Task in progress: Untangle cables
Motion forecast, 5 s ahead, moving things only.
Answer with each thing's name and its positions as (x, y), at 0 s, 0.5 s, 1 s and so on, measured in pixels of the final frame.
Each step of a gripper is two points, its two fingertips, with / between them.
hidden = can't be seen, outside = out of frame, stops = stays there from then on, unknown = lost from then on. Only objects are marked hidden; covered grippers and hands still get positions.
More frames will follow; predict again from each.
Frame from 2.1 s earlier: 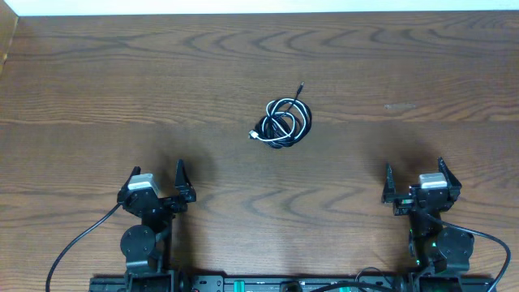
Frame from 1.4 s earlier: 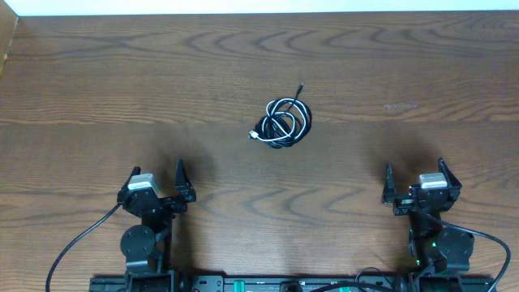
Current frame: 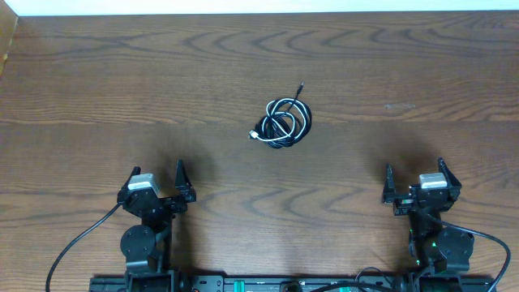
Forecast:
robot's left gripper: (141, 169)/(181, 162) (141, 169)/(181, 162) (141, 169)/(181, 162) (139, 166)/(180, 160) (133, 141)/(177, 136) (153, 106)/(198, 108) (213, 98)/(251, 106) (246, 92)/(275, 100) (257, 101)/(275, 104) (272, 109)/(279, 110) (276, 104)/(277, 104)
robot's right gripper: (389, 164)/(436, 159) (389, 164)/(436, 159) (386, 165)/(434, 159) (380, 166)/(427, 156) (384, 139)/(432, 124) (372, 107)/(413, 91) (364, 92)/(401, 78) stops

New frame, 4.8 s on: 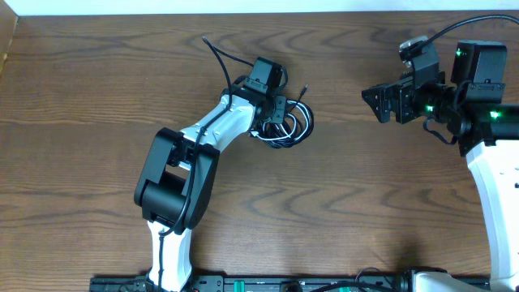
white cable: (284, 122) (272, 115) (287, 117) (291, 104) (298, 109) (293, 112) (304, 104) (318, 101) (326, 104) (322, 105) (318, 106)
long black cable: (285, 125) (273, 114) (290, 123) (295, 112) (302, 120) (297, 122) (311, 118) (324, 115) (329, 116) (327, 118) (325, 119)
short black cable: (287, 121) (274, 109) (289, 112) (294, 101) (298, 106) (294, 108) (306, 100) (318, 96) (325, 98) (321, 98) (318, 99)
robot's left gripper: (275, 110)/(276, 110) (280, 85)/(281, 85) (292, 90)/(293, 89) (294, 72)/(295, 72) (299, 70)/(300, 69) (300, 71)/(301, 70) (300, 71)/(301, 71) (246, 31)/(247, 31) (241, 68)/(244, 67) (268, 92)/(285, 86) (281, 96)/(299, 92)
robot's right gripper: (364, 93)/(398, 79) (363, 89)/(396, 82) (332, 94)/(359, 88) (323, 96)/(350, 91) (312, 97)/(337, 90) (301, 99)/(324, 94) (304, 97)/(314, 96) (342, 105)/(342, 105) (334, 108)/(335, 108) (330, 109)/(331, 109) (329, 109)/(330, 109)

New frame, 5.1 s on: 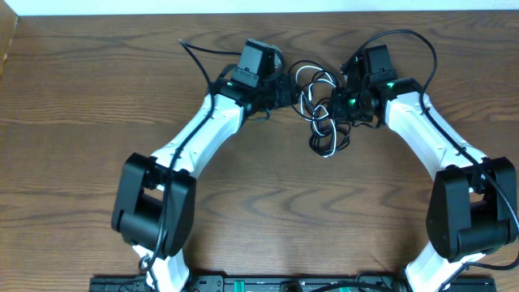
white cable: (317, 106) (318, 110) (332, 112) (352, 114) (329, 123) (324, 123) (324, 123) (324, 123) (320, 113) (301, 83) (286, 101)
long black cable: (324, 119) (324, 121) (335, 122) (355, 121) (340, 118) (333, 121) (333, 121) (333, 121) (329, 118) (308, 101) (293, 113)
short black cable: (317, 99) (317, 103) (330, 105) (351, 105) (335, 108) (329, 111) (329, 111) (329, 111) (325, 105) (305, 81) (291, 92)
robot's left gripper: (283, 94)/(301, 90) (286, 95)/(287, 95) (264, 89)/(266, 89) (184, 67)/(185, 66) (218, 77)/(220, 77) (242, 87)/(243, 87) (293, 89)/(311, 91) (313, 111)/(330, 113) (315, 107)/(316, 107) (298, 83)/(299, 83) (287, 89)/(288, 89)
robot's right gripper: (329, 109)/(330, 109) (331, 110)/(331, 110) (329, 112)/(330, 112) (361, 110)/(366, 111) (311, 122)/(331, 118) (335, 104)/(360, 105) (359, 101)/(387, 107) (366, 102)/(393, 109) (365, 102)/(392, 108) (330, 110)/(351, 103) (304, 136)/(318, 116)

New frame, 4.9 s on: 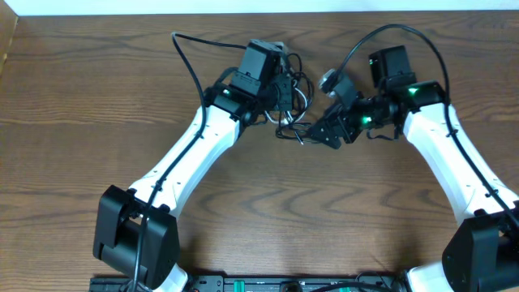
white cable: (285, 101) (289, 103) (253, 81) (213, 75) (203, 77) (214, 62) (255, 51) (270, 56) stops
long black cable: (293, 111) (295, 122) (280, 124) (292, 114) (255, 113) (250, 111) (266, 114) (273, 114) stops
short black cable: (291, 91) (289, 98) (254, 71) (204, 56) (199, 61) (208, 55) (251, 48) (267, 50) stops
robot's left gripper: (287, 89)/(289, 89) (289, 99)/(291, 99) (245, 69)/(246, 69) (195, 55)/(196, 55) (188, 57)/(189, 57) (202, 53)/(204, 52) (238, 31)/(239, 31) (253, 38)/(253, 38) (251, 28)/(251, 27) (247, 23)/(247, 21) (244, 18)/(244, 16)
robot's right gripper: (307, 134)/(323, 115) (298, 132)/(307, 120) (297, 142)/(297, 142) (348, 137)/(348, 137) (371, 114)/(390, 118) (321, 104)/(342, 101) (296, 89)/(317, 82) (293, 83)/(305, 66) (280, 85)/(289, 65) (275, 82)/(284, 64) (267, 81)/(276, 64)

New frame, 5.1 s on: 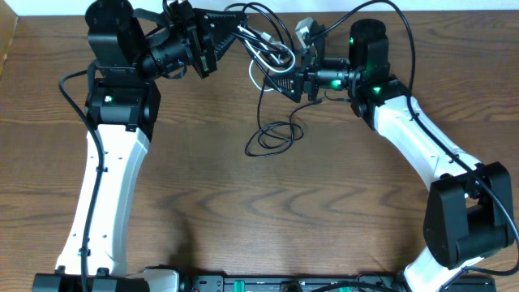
white cable: (268, 56) (266, 51) (259, 61) (254, 81) (294, 122) (308, 132) (309, 132) (309, 132) (313, 133) (319, 135) (286, 122)
long black cable: (275, 114) (272, 112) (275, 123) (291, 153) (363, 167) (378, 171) (379, 172) (379, 172) (379, 172) (379, 172) (350, 164)
short black cable: (266, 46) (264, 43) (256, 53) (252, 79) (279, 121) (289, 125) (290, 124) (290, 124) (294, 126) (299, 127) (275, 125)
robot's left gripper: (244, 18)/(243, 16) (242, 16)/(242, 14) (236, 33)/(237, 31) (219, 77)/(220, 76) (203, 91)/(207, 90) (197, 96)/(200, 95) (264, 110)/(278, 113) (303, 123)/(316, 129) (321, 134)/(332, 141) (326, 141)/(327, 141) (297, 119)/(298, 119)
robot's right gripper: (266, 80)/(274, 62) (255, 72)/(259, 68) (297, 86)/(297, 86) (348, 124)/(348, 124) (403, 132)/(403, 132) (387, 131)/(401, 133) (371, 128)/(399, 131) (364, 121)/(390, 122) (363, 121)/(390, 122) (361, 119)/(388, 120) (344, 111)/(364, 106)

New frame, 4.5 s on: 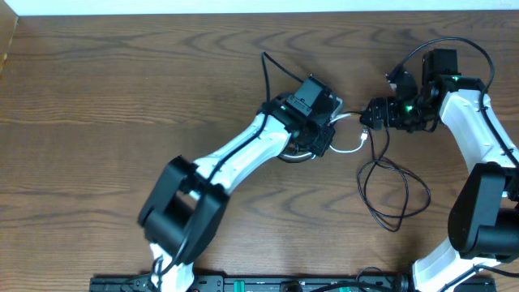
white cable: (319, 135) (286, 122) (252, 109) (218, 97) (217, 97) (213, 99) (217, 99) (221, 104) (237, 95) (248, 87) (252, 82)
long black cable: (379, 172) (350, 164) (320, 157) (291, 149) (294, 139) (317, 117) (349, 100) (355, 121) (351, 124) (339, 122) (321, 115)
short black cable: (299, 127) (275, 125) (251, 124) (227, 122) (227, 122) (225, 122) (230, 123) (231, 125) (241, 111) (249, 102) (250, 102)
robot's left gripper: (326, 141)/(327, 141) (297, 119)/(298, 119) (249, 83)/(250, 83) (210, 75)/(212, 75) (209, 77)/(211, 77) (204, 81)/(206, 81) (196, 86)/(198, 86) (209, 83)/(211, 82) (238, 64)/(239, 65) (242, 46)/(243, 46) (242, 40)/(244, 40)
robot's right gripper: (361, 119)/(388, 120) (344, 111)/(364, 106) (340, 120)/(361, 117) (325, 131)/(345, 127) (311, 130)/(321, 125) (365, 64)/(365, 64) (455, 26)/(455, 26) (398, 78)/(422, 80) (336, 82)/(367, 70) (307, 99)/(327, 82) (277, 117)/(288, 105)

